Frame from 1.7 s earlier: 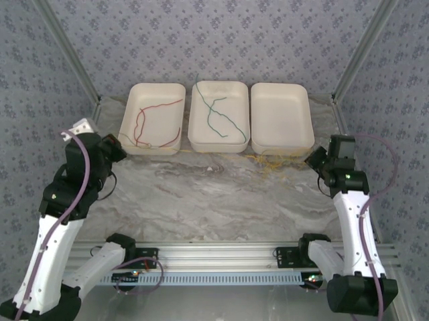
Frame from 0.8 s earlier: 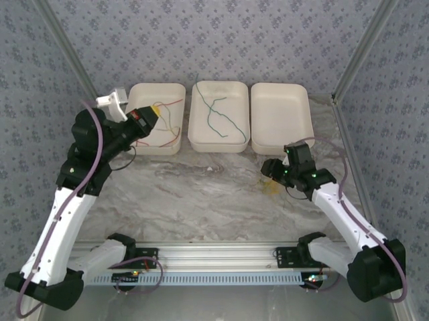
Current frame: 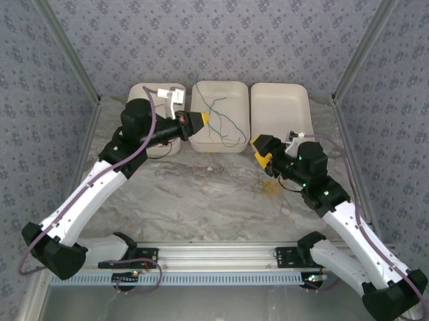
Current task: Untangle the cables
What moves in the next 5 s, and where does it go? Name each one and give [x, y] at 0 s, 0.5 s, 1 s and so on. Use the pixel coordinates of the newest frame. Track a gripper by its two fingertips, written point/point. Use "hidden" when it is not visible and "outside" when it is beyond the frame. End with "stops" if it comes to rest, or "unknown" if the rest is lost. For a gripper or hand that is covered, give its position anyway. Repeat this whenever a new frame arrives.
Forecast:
yellow cable: [214, 140] [221, 147] [224, 150] [226, 150] [235, 147] [259, 140] [257, 147] [257, 151] [260, 158] [260, 164] [260, 169]
robot's left gripper: [207, 116]/[208, 116] [217, 126]/[217, 127] [223, 133]/[223, 134] [222, 132]/[222, 132] [221, 133]/[224, 135] [226, 165]/[238, 169] [212, 179]/[220, 178] [233, 166]/[242, 165] [234, 169]/[241, 168] [238, 169]/[247, 168] [239, 173]/[246, 172]
robot's right gripper: [252, 140]/[256, 154] [230, 148]/[230, 166] [239, 142]/[237, 152] [236, 150]/[235, 161] [255, 123]/[255, 124] [283, 115]/[283, 115] [286, 122]/[286, 123] [287, 128]/[287, 128] [290, 145]/[290, 145] [288, 151]/[288, 151] [287, 155]/[287, 155]

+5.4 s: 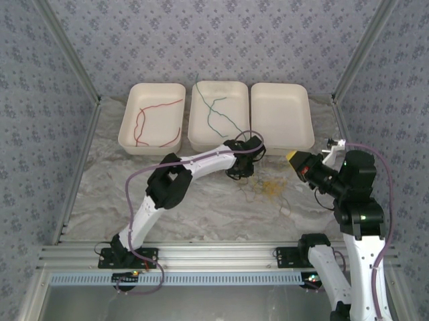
yellow cable: [260, 171] [260, 168] [265, 154] [269, 137] [265, 128] [290, 125] [295, 119] [287, 115] [282, 114] [276, 122] [273, 121]
robot's left gripper: [239, 174]/[243, 173] [242, 172]/[242, 172] [218, 167]/[218, 167] [194, 167]/[194, 167] [186, 173]/[186, 173] [207, 153]/[208, 153] [269, 113]/[270, 113] [267, 121]/[272, 120] [271, 126]/[280, 124] [247, 120]/[258, 118] [234, 160]/[245, 159]
robot's right gripper: [287, 155]/[287, 156] [287, 156]/[287, 156] [307, 125]/[307, 126] [328, 97]/[328, 97] [345, 67]/[346, 67] [342, 59]/[342, 60] [336, 42]/[337, 43] [312, 63]/[313, 64] [300, 83]/[301, 83] [299, 77]/[311, 86] [308, 104]/[318, 112]

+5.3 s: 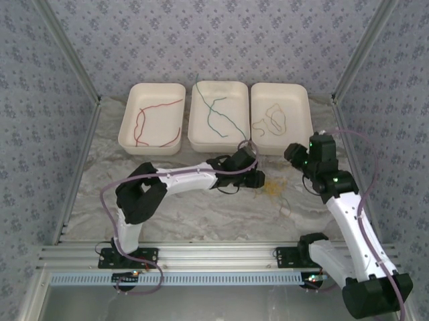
yellow cable: [271, 189] [270, 188] [251, 176] [228, 165] [225, 170] [221, 172] [224, 164] [236, 152] [244, 153] [236, 158] [233, 163]
tangled yellow cable bundle: [273, 190] [272, 190] [253, 180] [230, 170] [226, 176] [223, 179] [225, 172] [237, 163] [243, 165] [233, 171] [231, 175]
robot's left gripper: [251, 180]/[261, 180] [254, 180]/[255, 180] [240, 160]/[240, 160] [218, 148]/[218, 148] [214, 151]/[214, 151] [212, 154]/[212, 154] [204, 154]/[205, 154] [193, 163]/[202, 164] [199, 165]/[211, 166] [221, 138]/[235, 142] [224, 140]/[236, 145]
robot's right gripper: [290, 149]/[300, 156] [285, 170]/[294, 176] [274, 178]/[282, 182] [250, 180]/[256, 181] [229, 165]/[235, 165] [219, 157]/[224, 157] [226, 146]/[226, 146] [251, 124]/[252, 124] [258, 120]/[259, 120] [247, 128]/[248, 128] [242, 133]/[242, 133]

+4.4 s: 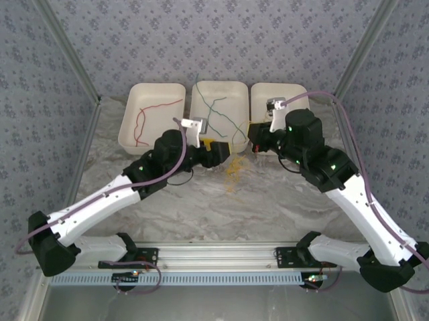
yellow cable: [237, 157] [234, 162] [230, 161] [218, 145] [208, 146] [204, 151] [199, 151] [197, 148] [195, 148] [197, 149] [208, 149]
tangled yellow cable bundle: [234, 171] [232, 174] [228, 171] [209, 157] [193, 161] [195, 163] [192, 165] [191, 162] [191, 160] [192, 162] [204, 157]
robot's left gripper: [216, 143]/[230, 145] [224, 140]/[238, 146] [229, 137]/[235, 140] [199, 116]/[200, 116] [188, 132]/[188, 132] [188, 136]/[188, 137] [185, 133]/[185, 133] [187, 128]/[187, 128] [187, 128]/[187, 128] [185, 127]/[185, 128] [145, 132]/[146, 132]
robot's right gripper: [249, 126]/[250, 126] [242, 132]/[243, 132] [243, 137]/[243, 137] [248, 139]/[249, 138] [244, 137]/[244, 137] [241, 144]/[247, 143] [238, 177]/[246, 176] [214, 171]/[222, 171] [203, 166]/[208, 165] [202, 160]/[202, 160] [259, 141]/[259, 141]

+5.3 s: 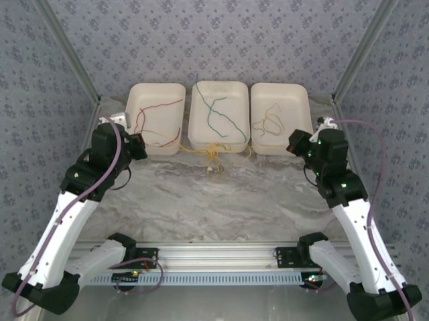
yellow cable: [214, 149] [235, 138] [229, 137] [251, 142] [258, 141] [261, 142] [264, 141] [267, 132] [273, 119] [269, 132] [238, 160]
tangled yellow cable bundle: [211, 154] [200, 148] [186, 156] [208, 171] [215, 174] [215, 175] [213, 175] [190, 175] [149, 180] [141, 183] [148, 175]
robot's left gripper: [138, 138]/[139, 138] [124, 148]/[125, 148] [123, 146]/[124, 146] [135, 157]/[143, 154] [190, 176]/[204, 177] [204, 195]/[220, 200] [213, 189]/[216, 190] [157, 185]/[158, 185] [131, 183]/[131, 183] [122, 180]/[123, 180] [136, 168]/[136, 167]
robot's right gripper: [294, 133]/[294, 133] [331, 121]/[331, 122] [331, 121]/[331, 121] [319, 112]/[319, 112] [309, 93]/[310, 93] [313, 94]/[314, 94] [316, 95]/[317, 95] [348, 67]/[348, 68] [404, 52]/[405, 53] [415, 57]/[416, 57] [337, 93]/[338, 94]

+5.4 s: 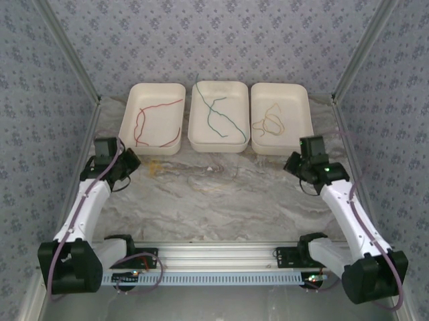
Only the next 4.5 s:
yellow cable: [213, 183] [205, 186] [200, 186] [207, 179] [246, 150] [274, 134] [287, 136] [294, 135] [288, 129] [290, 127]
tangled yellow cable bundle: [154, 169] [153, 168] [152, 167] [156, 166] [178, 161] [182, 159] [160, 163] [146, 167] [159, 174] [160, 177]
robot's left gripper: [136, 161]/[136, 161] [139, 157]/[139, 156] [140, 156]/[140, 156] [139, 156]/[140, 156] [135, 169]/[135, 169] [130, 177]/[131, 176] [111, 181]/[111, 181] [151, 164]/[151, 164] [167, 167]/[178, 160] [178, 159]/[190, 155]
robot's right gripper: [292, 164]/[293, 164] [246, 158]/[264, 160] [182, 179]/[196, 181] [184, 175]/[186, 176] [245, 124]/[245, 124] [304, 107]/[304, 108] [331, 104]/[332, 105] [298, 101]/[299, 102] [292, 88]/[292, 89] [296, 60]/[297, 60]

